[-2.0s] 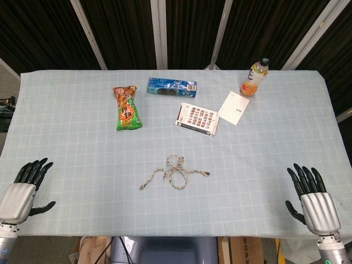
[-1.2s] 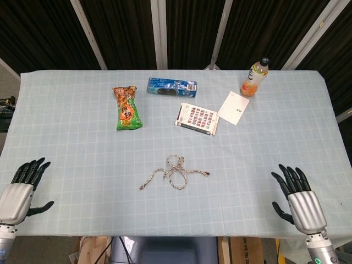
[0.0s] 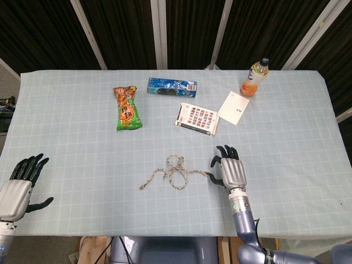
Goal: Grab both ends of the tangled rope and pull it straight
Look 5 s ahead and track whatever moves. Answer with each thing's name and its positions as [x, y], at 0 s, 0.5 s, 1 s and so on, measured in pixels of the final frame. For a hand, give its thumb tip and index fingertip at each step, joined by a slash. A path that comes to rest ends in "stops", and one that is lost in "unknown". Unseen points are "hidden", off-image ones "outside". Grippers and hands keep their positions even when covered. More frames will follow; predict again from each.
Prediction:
beige braided rope: [174, 172] [174, 172] [174, 172] [174, 172] [175, 172] [178, 172] [180, 172] [183, 172] stops
left robot hand: [53, 198]/[48, 158] [53, 197]/[48, 158] [53, 197]/[48, 157] [54, 197]/[48, 157] [54, 198]/[50, 158] [63, 197]/[62, 161] [88, 188]/[90, 164] [121, 185]/[121, 165] [140, 184]/[140, 169] [146, 185]/[146, 174] [148, 187]/[148, 179]
right robot hand: [210, 174]/[212, 167] [202, 177]/[204, 169] [200, 176]/[201, 171] [201, 175]/[202, 172] [205, 175]/[206, 172] [213, 172]/[213, 169] [221, 170]/[222, 167] [227, 168]/[228, 164] [229, 167]/[229, 164] [231, 167]/[231, 164] [232, 167]/[232, 163]

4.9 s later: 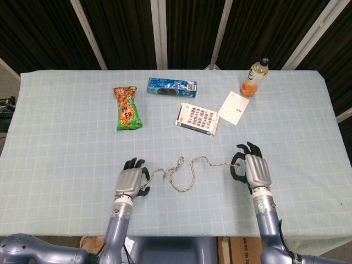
left robot hand: [149, 188]/[148, 179] [146, 186]/[146, 179] [144, 183]/[144, 179] [136, 178]/[136, 175] [109, 166]/[108, 163] [89, 164]/[88, 162] [75, 167]/[74, 164] [69, 170]/[68, 168] [71, 172]/[71, 169] [73, 173]/[73, 170] [76, 174]/[76, 172]
right robot hand: [232, 167]/[232, 163] [232, 166]/[232, 163] [233, 166]/[234, 163] [240, 167]/[240, 163] [261, 167]/[262, 164] [276, 168]/[277, 165] [288, 169]/[289, 166] [296, 169]/[298, 166] [297, 172]/[298, 169] [298, 172]/[299, 169] [296, 177]/[296, 174]

